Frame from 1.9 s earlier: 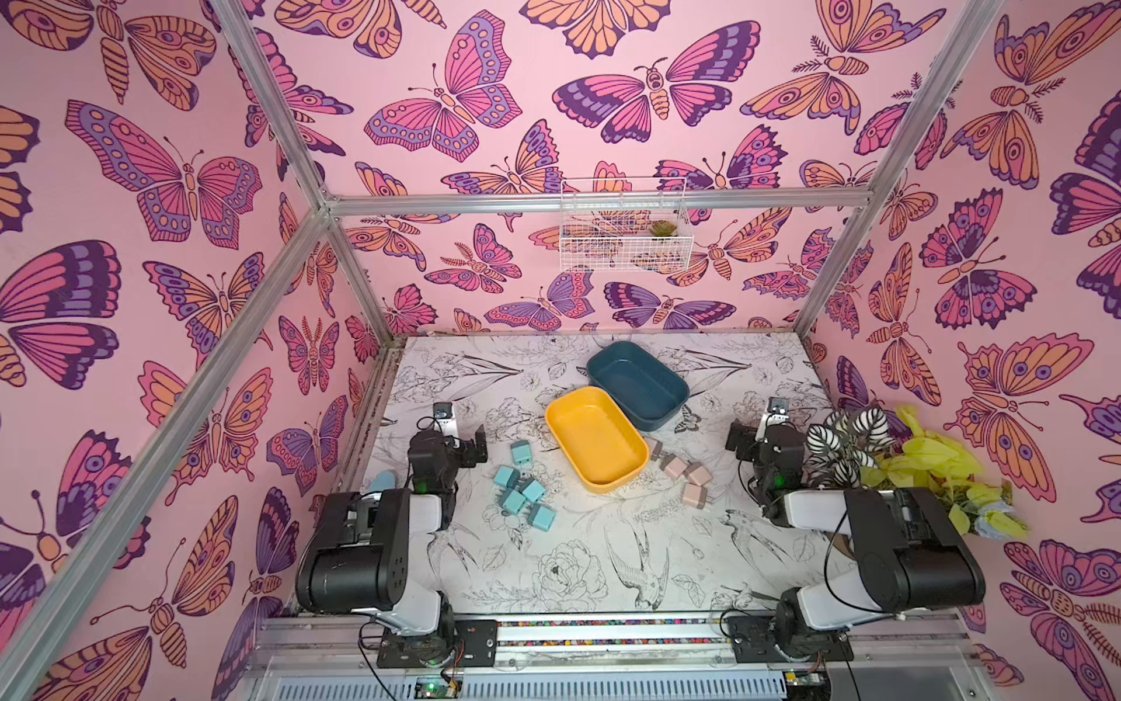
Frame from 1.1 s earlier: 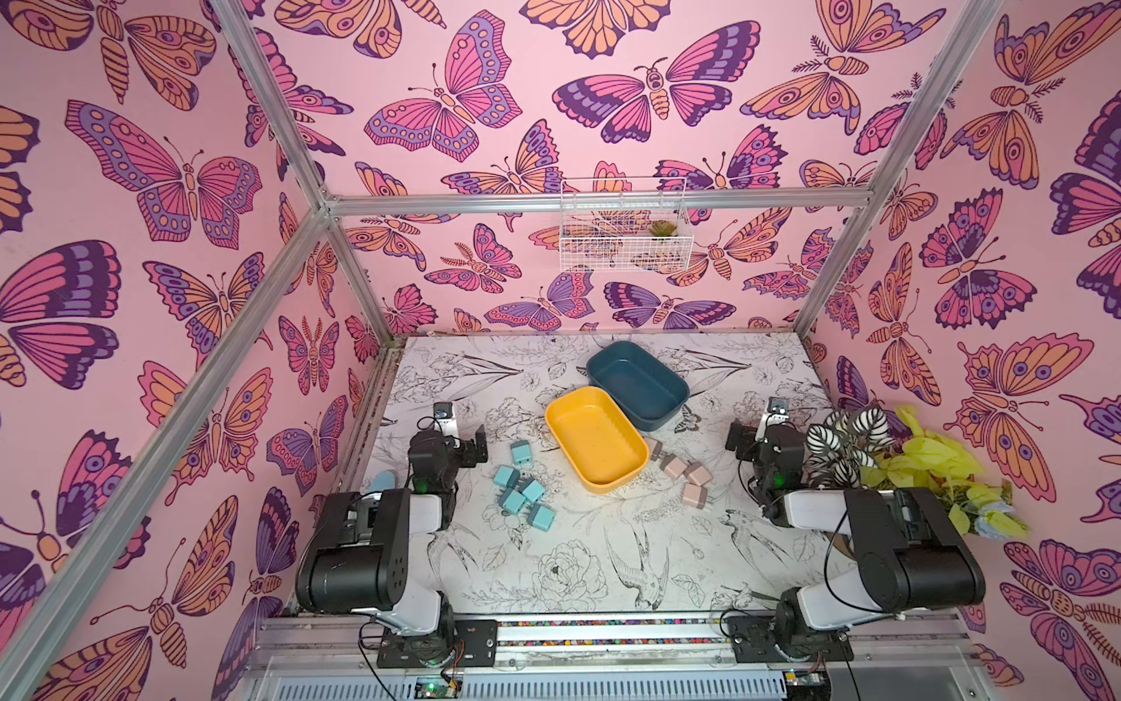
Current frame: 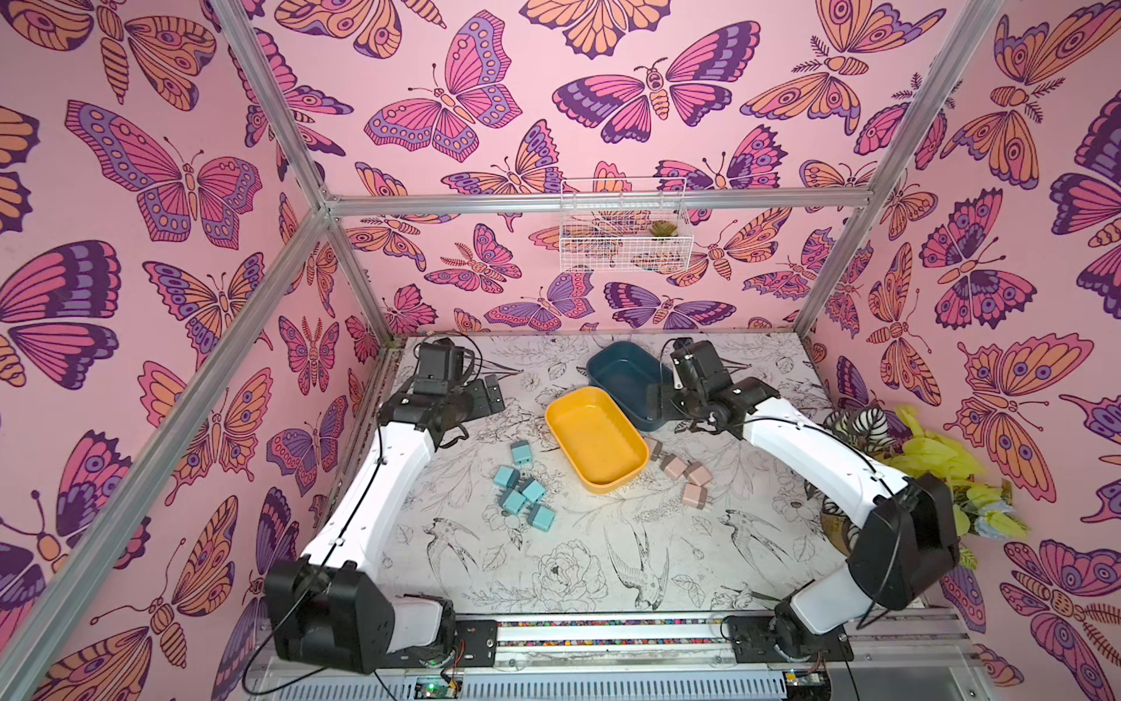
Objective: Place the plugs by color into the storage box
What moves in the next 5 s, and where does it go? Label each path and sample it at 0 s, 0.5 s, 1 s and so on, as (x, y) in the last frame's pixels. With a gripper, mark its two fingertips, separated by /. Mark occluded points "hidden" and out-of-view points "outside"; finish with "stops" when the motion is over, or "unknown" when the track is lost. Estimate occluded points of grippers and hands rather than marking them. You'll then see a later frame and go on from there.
teal plug: (520, 452) (520, 452) (520, 452) (522, 452) (520, 456) (518, 453) (517, 453) (517, 454) (515, 445) (520, 412) (544, 417)
robot's left gripper: (452, 407)/(497, 393) (481, 469)/(524, 452) (500, 464)/(536, 450) (507, 461)/(535, 450) (511, 462)/(532, 454) (504, 463)/(532, 455) (509, 456)/(529, 451) (509, 456)/(527, 451) (508, 446)/(526, 441) (513, 411)/(532, 406) (545, 407)/(564, 402)
robot's right gripper: (647, 400)/(689, 399) (627, 435)/(666, 430) (625, 436)/(665, 433) (623, 439)/(663, 437) (623, 442)/(662, 440) (622, 449)/(660, 448) (621, 451)/(660, 449) (615, 457)/(653, 454) (607, 462)/(645, 459) stops

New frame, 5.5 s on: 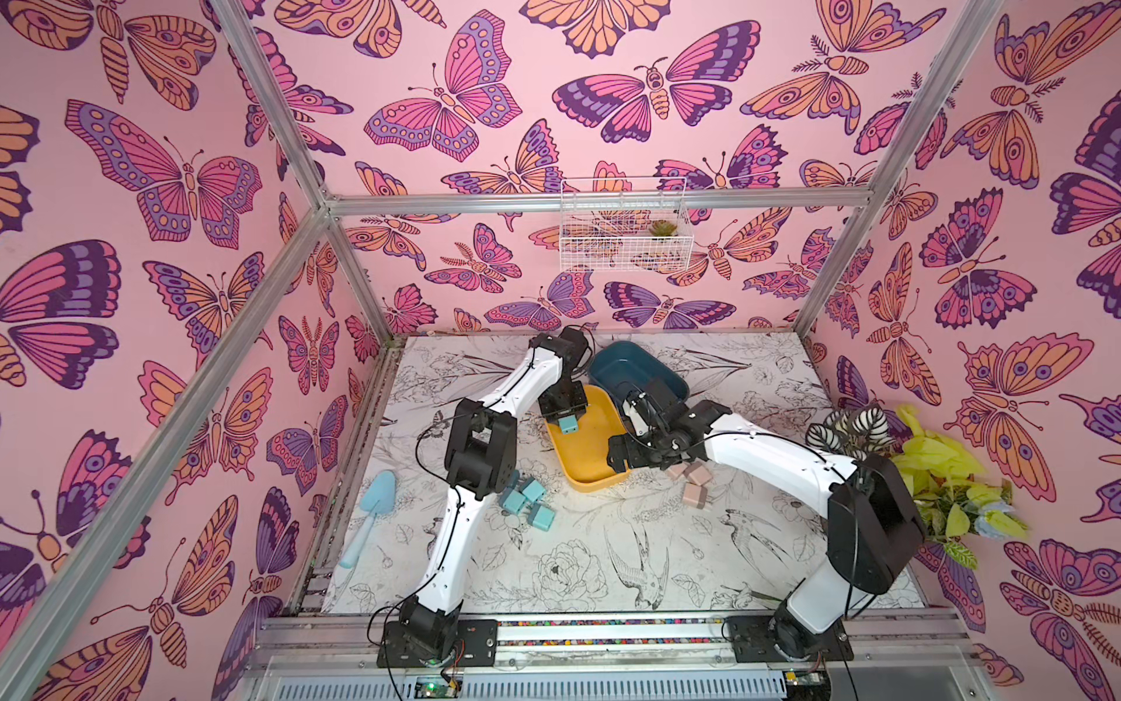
robot's left gripper: (561, 424)/(578, 419) (556, 430)/(582, 423) (537, 386)/(568, 377) (471, 472)/(506, 459) (486, 490)/(515, 463) (496, 492)/(514, 468) (496, 491)/(509, 475) (496, 460)/(511, 445) (500, 459)/(528, 444) (507, 465)/(534, 455) (504, 465)/(532, 455)
robot's right gripper: (608, 462)/(647, 457) (612, 467)/(652, 462) (612, 464)/(652, 460) (612, 470)/(652, 467) (611, 472)/(650, 469) (613, 475)/(652, 471) (615, 476)/(655, 471) stops

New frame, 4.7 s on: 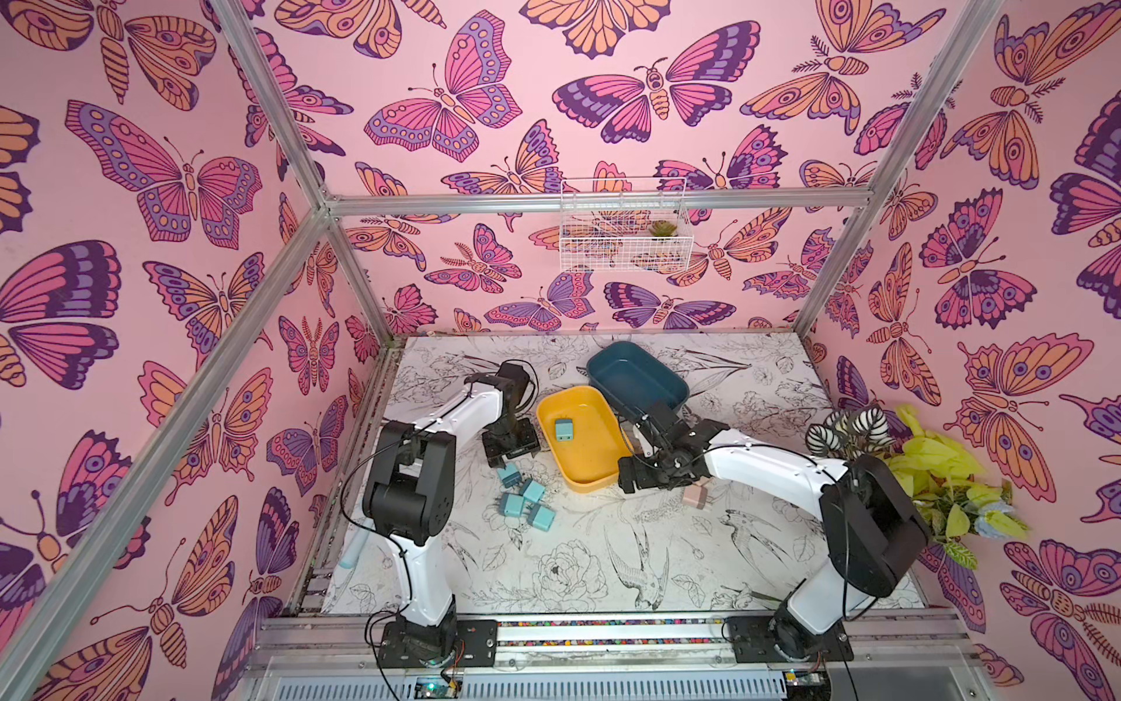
teal plug: (508, 475) (510, 473) (510, 477) (509, 478) (508, 478) (506, 477) (504, 474) (518, 454) (551, 422) (580, 422) (587, 427)
robot's left gripper: (506, 466)/(533, 456) (502, 468)/(530, 457) (499, 483)/(527, 473) (501, 485)/(521, 479) (495, 486)/(521, 479) (496, 481)/(517, 476) (497, 481)/(515, 477) (498, 452)/(516, 448) (538, 415)/(556, 412) (580, 425)/(597, 423) (578, 434)/(607, 429)
robot's right gripper: (619, 483)/(659, 479) (619, 484)/(659, 479) (620, 484)/(659, 480) (621, 487)/(661, 483) (621, 487)/(661, 483) (622, 490)/(662, 486) (622, 490)/(662, 486) (622, 490)/(662, 486) (627, 495)/(668, 492) (645, 498)/(687, 497) (651, 502)/(694, 502)

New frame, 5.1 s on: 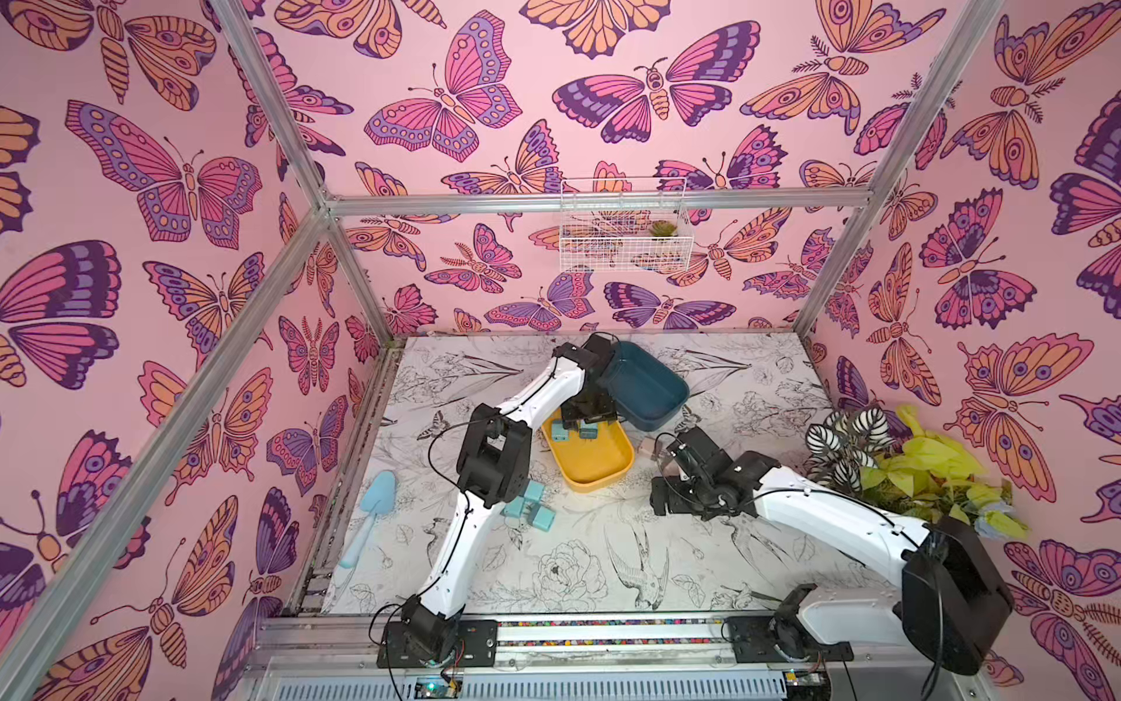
teal plug: (511, 505) (511, 505) (511, 505) (509, 508) (507, 512) (508, 510) (509, 479) (537, 442) (573, 439) (595, 446) (599, 444)
robot's left gripper: (581, 429)/(611, 423) (516, 419)/(547, 409) (488, 511)/(515, 493) (496, 523)/(514, 500) (496, 521)/(509, 498) (497, 519)/(509, 501) (498, 486)/(511, 472) (522, 425)/(539, 415) (575, 435)/(592, 429) (586, 447)/(602, 442) (587, 445)/(612, 436)
robot's right gripper: (651, 501)/(694, 502) (637, 493)/(679, 494) (632, 494)/(673, 494) (632, 494)/(673, 494) (632, 495)/(673, 494) (632, 495)/(673, 494) (632, 495)/(673, 494) (632, 497)/(672, 496) (637, 507)/(678, 507) stops

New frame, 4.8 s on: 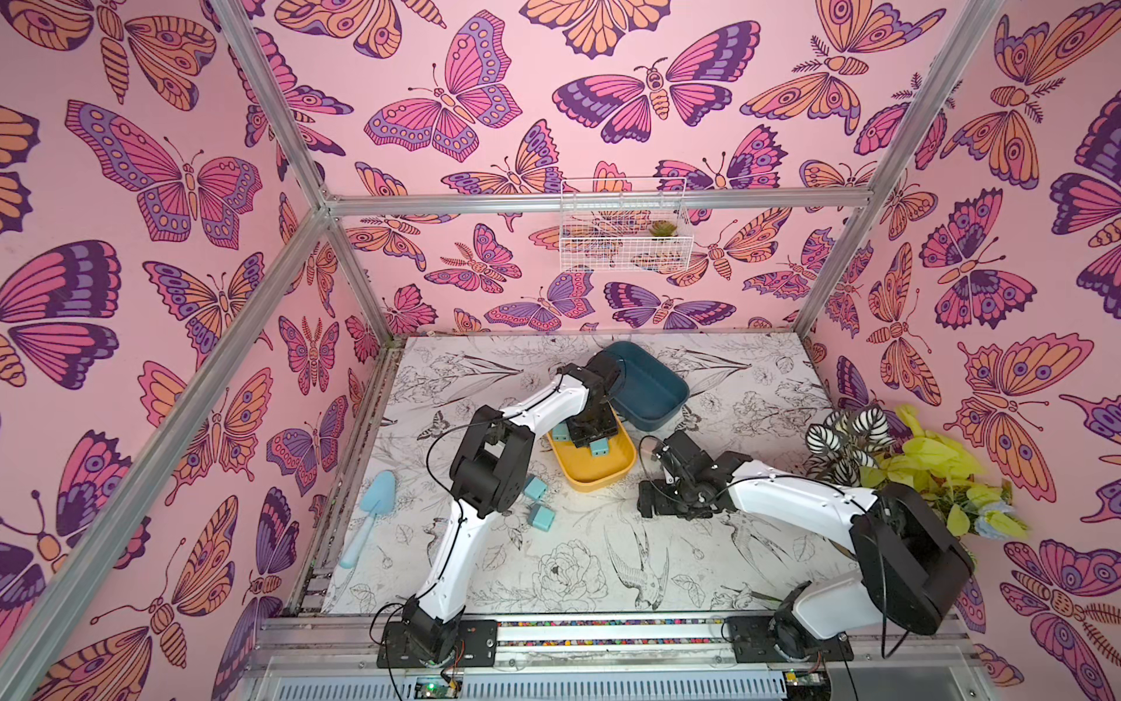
teal plug: (534, 487) (534, 487) (534, 487) (535, 487) (538, 487) (542, 488) (544, 490) (546, 491) (543, 492) (534, 487) (547, 451)
robot's left gripper: (589, 445)/(610, 438) (572, 421)/(598, 410) (507, 473)/(526, 456) (519, 495)/(535, 478) (528, 494)/(544, 478) (530, 493)/(552, 471) (541, 500)/(561, 481) (539, 502)/(560, 480) (535, 502)/(550, 487) (526, 496)/(541, 483) (532, 460)/(548, 447)

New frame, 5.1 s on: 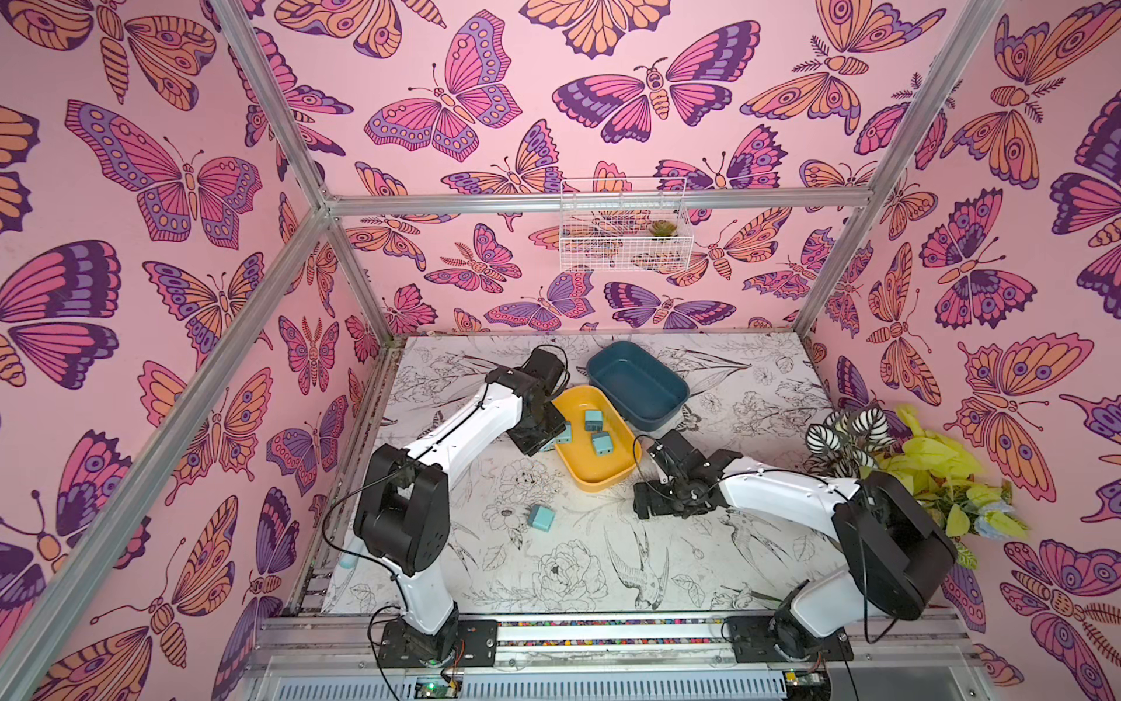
teal plug: (550, 443) (575, 437) (581, 452) stops
teal plug: (541, 517) (541, 517) (541, 517) (541, 517) (541, 517) (541, 517) (541, 517) (542, 520) (542, 521) (545, 499) (552, 470)
robot's left gripper: (538, 448)/(554, 435) (569, 441)/(586, 431) (572, 454)/(590, 443) (565, 438)/(588, 426) (521, 492)/(547, 468) (522, 529)/(542, 502) (529, 527)/(545, 504) (535, 533)/(552, 508) (536, 533)/(548, 516) (537, 509)/(550, 494) (548, 460)/(564, 448)

